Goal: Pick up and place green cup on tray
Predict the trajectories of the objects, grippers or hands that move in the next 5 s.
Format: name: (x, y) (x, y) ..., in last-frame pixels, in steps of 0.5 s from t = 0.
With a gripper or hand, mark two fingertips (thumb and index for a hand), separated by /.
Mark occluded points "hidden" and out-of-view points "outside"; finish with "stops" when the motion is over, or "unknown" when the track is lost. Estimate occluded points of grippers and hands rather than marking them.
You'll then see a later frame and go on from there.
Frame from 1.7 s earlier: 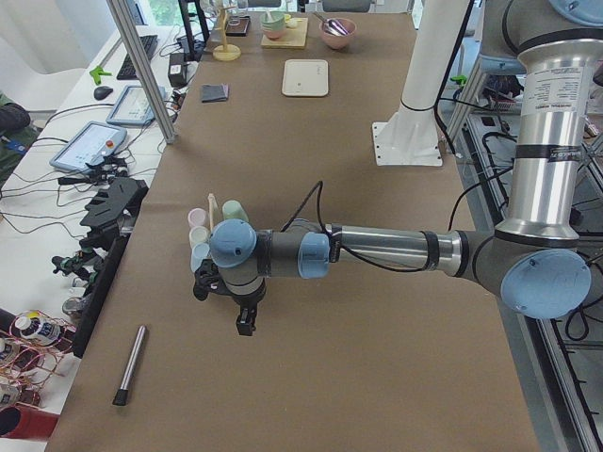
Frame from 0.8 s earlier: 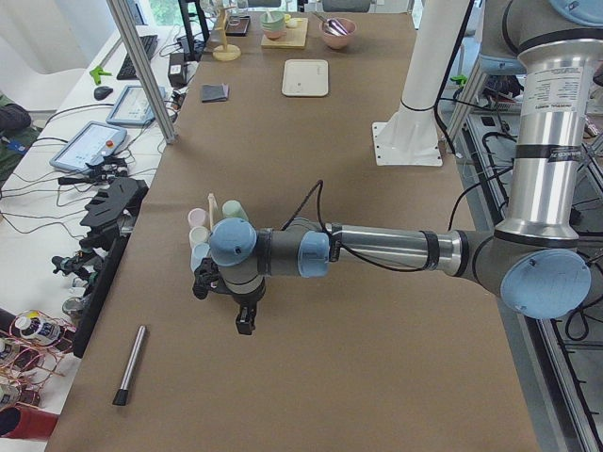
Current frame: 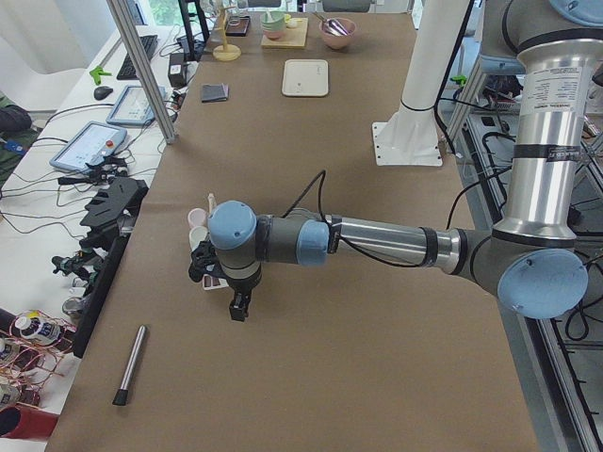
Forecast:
robot's left gripper: (245, 314)/(254, 280) (238, 299)/(251, 267) (226, 283)/(244, 255) (210, 248)/(234, 229) (195, 233)/(222, 219) (193, 213)/(220, 206) (205, 200)/(231, 201) (213, 194)/(238, 205) (225, 185)/(245, 205) (236, 183)/(251, 205) (239, 195)/(251, 215)
robot's right gripper: (302, 13)/(305, 5) (301, 12)/(304, 4) (300, 12)/(303, 4) (300, 11)/(302, 3) (300, 12)/(303, 4) (299, 18)/(302, 10) (301, 34)/(305, 26) (300, 47)/(304, 39) (301, 56)/(304, 48) (301, 62)/(303, 54) (301, 64)/(303, 57)

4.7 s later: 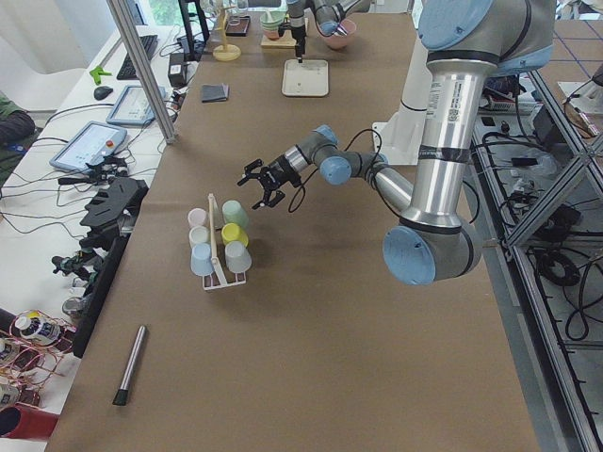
cream tray: (305, 77) (303, 78) (302, 78) (300, 79) (299, 81) (298, 84) (293, 96) (288, 107) (289, 129) (293, 140) (299, 142)
person's hand: outside outside outside outside outside outside outside (23, 98)/(14, 96) (29, 100)/(20, 97) (34, 101)/(24, 98) (35, 102)/(25, 99)
robot's left gripper: (238, 186)/(252, 208) (238, 199)/(249, 219) (238, 194)/(248, 213) (236, 198)/(244, 217) (234, 207)/(242, 226) (231, 209)/(237, 228) (228, 210)/(235, 229) (227, 212)/(234, 231) (227, 212)/(233, 230) (226, 214)/(230, 227) (225, 213)/(229, 226)
robot's right gripper: (301, 63)/(303, 55) (301, 64)/(303, 58) (302, 64)/(303, 61) (302, 63)/(302, 62) (300, 62)/(300, 62) (292, 61)/(292, 61) (281, 67)/(281, 66) (280, 86)/(280, 86) (283, 110)/(283, 110) (282, 119)/(282, 119) (290, 122)/(290, 122)

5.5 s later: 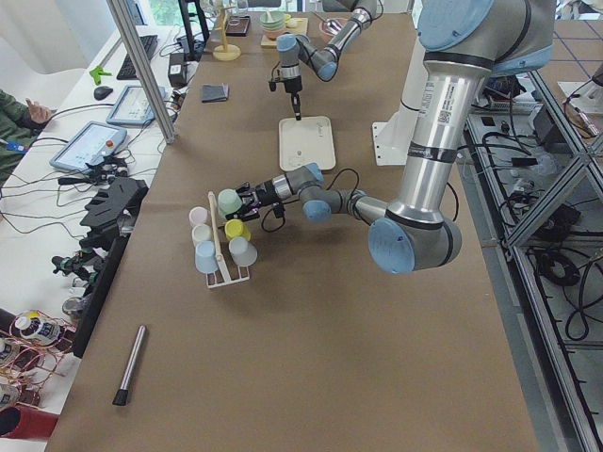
green cup: (229, 202) (228, 195) (227, 190) (226, 185) (227, 175) (230, 161) (233, 147) (241, 134) (255, 125) (277, 120) (286, 122)
person's hand: (36, 103)/(26, 100) (44, 118)/(43, 126) (45, 119)/(45, 128) (44, 118)/(45, 127) outside outside outside outside outside outside outside
robot's left gripper: (224, 204)/(226, 218) (223, 196)/(225, 210) (222, 195)/(224, 209) (220, 189)/(222, 202) (218, 174)/(219, 188) (218, 152)/(219, 168) (226, 139)/(228, 157) (237, 123)/(243, 140) (249, 113)/(261, 123) (270, 112)/(283, 115) (278, 115)/(291, 112)
robot's right gripper: (298, 120)/(298, 120) (299, 120)/(299, 120) (299, 119)/(299, 119) (299, 114)/(299, 111) (284, 91)/(288, 85) (272, 52)/(275, 44) (282, 28)/(284, 19) (290, 13)/(292, 4) (292, 7)/outside stops

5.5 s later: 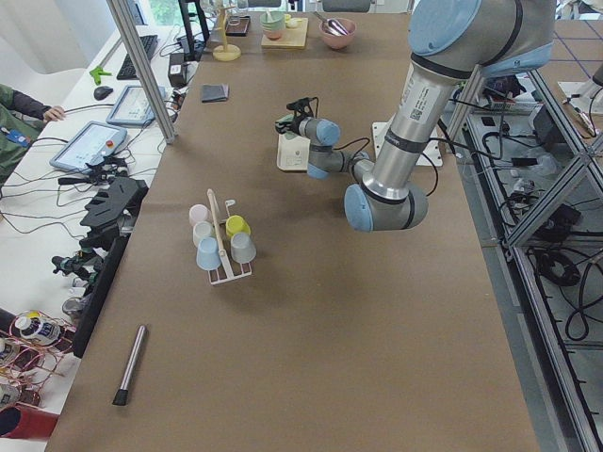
green cup: (287, 126) (292, 127) (297, 128) (303, 130) (304, 133) (304, 137) stops
robot's left gripper: (278, 123)/(290, 118) (281, 124)/(293, 119) (288, 122)/(301, 119) (293, 123)/(306, 121) (293, 125)/(306, 123) (293, 127)/(307, 125) (292, 134)/(311, 131) (293, 133)/(312, 130) (293, 122)/(313, 119) (284, 111)/(304, 108) (262, 118)/(282, 116)

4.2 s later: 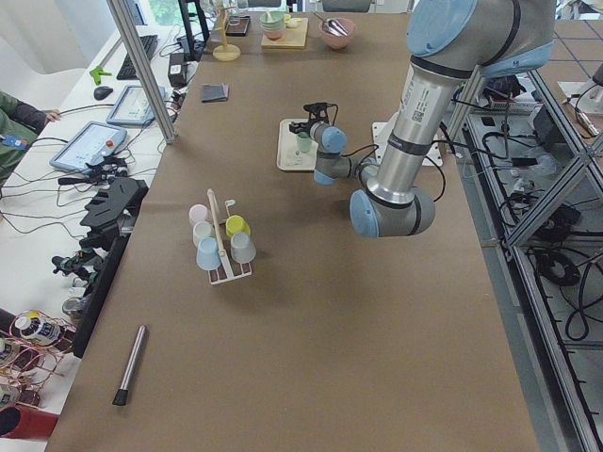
robot's left gripper: (291, 115)/(311, 112) (275, 112)/(295, 110) (252, 129)/(271, 128) (229, 142)/(248, 150) (217, 142)/(238, 149) (199, 150)/(223, 152) (192, 167)/(216, 162) (208, 217)/(226, 198) (258, 278)/(266, 249) (284, 319)/(287, 286) (294, 334)/(295, 299)

